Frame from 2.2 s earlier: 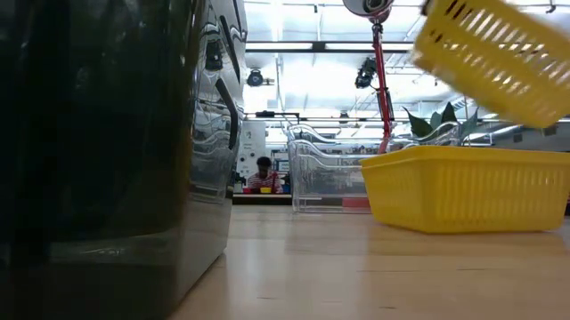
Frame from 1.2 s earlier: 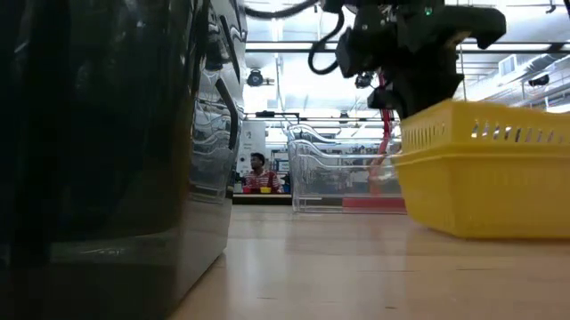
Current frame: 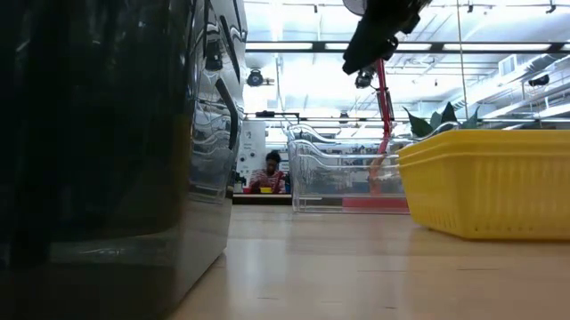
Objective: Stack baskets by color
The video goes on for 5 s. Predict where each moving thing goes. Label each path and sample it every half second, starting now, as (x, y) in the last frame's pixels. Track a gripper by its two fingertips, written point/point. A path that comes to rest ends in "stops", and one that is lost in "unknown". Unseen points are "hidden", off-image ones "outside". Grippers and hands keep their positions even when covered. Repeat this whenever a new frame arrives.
clear plastic bin: hidden hidden hidden hidden hidden hidden (251, 163) (261, 164) stops
robot's left gripper: (142, 8)/(138, 4) (139, 72)/(133, 67) (161, 106)/(159, 102) (176, 116)/(175, 112) (177, 155)/(177, 155) (170, 177)/(170, 177) (187, 166)/(187, 166) (183, 168)/(186, 168) (193, 153)/(195, 153) (196, 122)/(190, 121) (187, 136)/(166, 133)
robot's right gripper: (346, 61)/(343, 74) (359, 75)/(356, 85) (352, 56)/(351, 67) (356, 55)/(353, 65) (358, 52)/(355, 63) (362, 66)/(358, 76) (360, 66)/(357, 78) (360, 63)/(357, 75) (359, 60)/(356, 72) stops

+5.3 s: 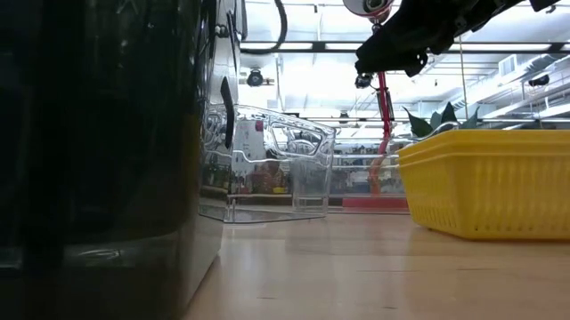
clear plastic bin: (263, 164) (273, 129) (282, 94) (292, 59) (300, 79) (307, 99) (305, 119) (292, 130) (293, 147) stops
nested pair of clear plastic bins: (372, 171) (371, 171) (369, 171) (368, 172) (350, 170) (332, 169) (305, 169) (291, 170) stops
robot's left gripper: (179, 175)/(157, 176) (152, 180)/(151, 180) (154, 114)/(154, 114) (235, 76)/(235, 76) (311, 27)/(311, 27) (337, 90)/(337, 90) (285, 126)/(285, 126) (262, 129)/(260, 128) (272, 87)/(267, 81) (255, 59)/(250, 51) (218, 45)/(212, 37)
robot's right gripper: (357, 57)/(354, 70) (359, 59)/(356, 71) (386, 67)/(391, 76) (403, 66)/(409, 74) (421, 61)/(426, 70) (429, 50)/(432, 61) (430, 47)/(433, 59) (428, 46)/(432, 57) (426, 51)/(430, 60) (433, 69)/(435, 74) (433, 89)/(433, 89)

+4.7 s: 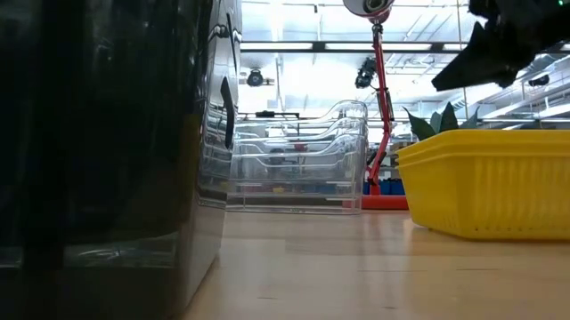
robot's left gripper: (239, 53)/(235, 46) (205, 39)/(199, 30) (166, 39)/(158, 31) (140, 33)/(139, 32) (143, 47)/(139, 42) stops
robot's right gripper: (432, 84)/(434, 88) (434, 91)/(434, 91) (436, 102)/(436, 102) (432, 94)/(432, 94) stops

